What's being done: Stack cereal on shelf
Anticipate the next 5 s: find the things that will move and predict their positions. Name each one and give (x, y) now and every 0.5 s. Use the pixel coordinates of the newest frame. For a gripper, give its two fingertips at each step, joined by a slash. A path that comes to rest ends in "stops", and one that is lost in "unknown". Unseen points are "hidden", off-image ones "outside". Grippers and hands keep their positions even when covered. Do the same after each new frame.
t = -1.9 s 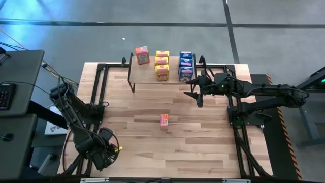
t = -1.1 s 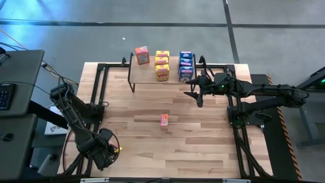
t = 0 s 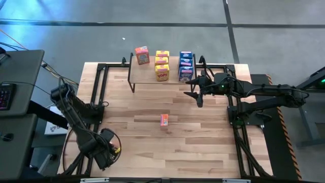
orange cereal box: (113, 151) (119, 139) (126, 119) (131, 97) (135, 81) (138, 72) (140, 69) (142, 65) stops
robot's left gripper: (104, 145)/(109, 147) (112, 136)/(115, 139) (120, 113)/(123, 116) (123, 93)/(125, 96) (126, 76)/(128, 80) (133, 65)/(134, 69) (135, 61)/(137, 65) (137, 61)/(138, 65) stops

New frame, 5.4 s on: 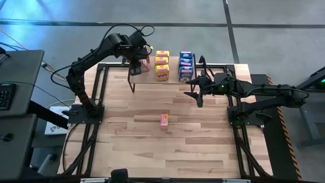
robot's left gripper: (139, 60)/(139, 65) (139, 59)/(140, 65) (139, 57)/(140, 64) (132, 54)/(134, 61) (125, 61)/(127, 68) (130, 60)/(132, 67) (133, 59)/(135, 66) (133, 58)/(135, 65) (129, 62)/(132, 68) (138, 80)/(142, 85) (149, 102)/(154, 108)

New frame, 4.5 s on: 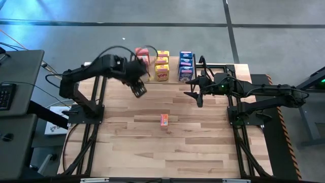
robot's left gripper: (138, 80)/(142, 85) (149, 102)/(154, 108) (153, 116)/(159, 123) (160, 121)/(168, 128) (162, 121)/(170, 126) (161, 120)/(170, 125) (160, 119)/(170, 124) (160, 119)/(168, 122) (162, 120)/(166, 122) (161, 120)/(164, 122) (153, 114)/(155, 118)

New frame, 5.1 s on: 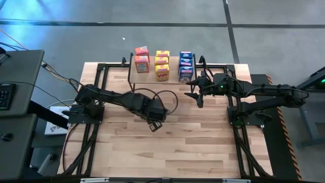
orange cereal box: hidden (144, 96) (142, 80) (141, 73) stops
robot's left gripper: (151, 112)/(154, 116) (141, 94)/(142, 99) (138, 75)/(138, 80) (139, 69)/(139, 74) (141, 68)/(141, 72) (141, 67)/(140, 72) (141, 66)/(140, 73) (141, 66)/(140, 73) (141, 64)/(141, 71) (138, 62)/(138, 70) (133, 70)/(133, 78)

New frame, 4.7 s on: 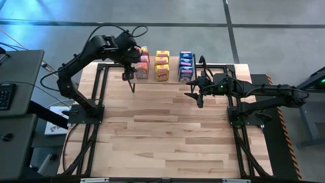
robot's left gripper: (136, 63)/(137, 71) (132, 78)/(132, 86) (133, 97)/(132, 105) (133, 106)/(132, 114) (131, 108)/(129, 116) (129, 105)/(128, 113) stops
robot's right gripper: (184, 93)/(186, 84) (184, 93)/(186, 84) (184, 93)/(186, 84) (184, 93)/(186, 84) (184, 93)/(186, 84) (184, 93)/(186, 84) (184, 93)/(186, 85) (184, 93)/(186, 85) (192, 90)/(193, 82) (201, 93)/(202, 85) (206, 98)/(206, 90)

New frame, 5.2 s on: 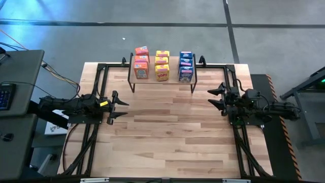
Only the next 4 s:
robot's right gripper: (208, 99)/(207, 91) (207, 102)/(206, 94) (204, 106)/(203, 98) stops

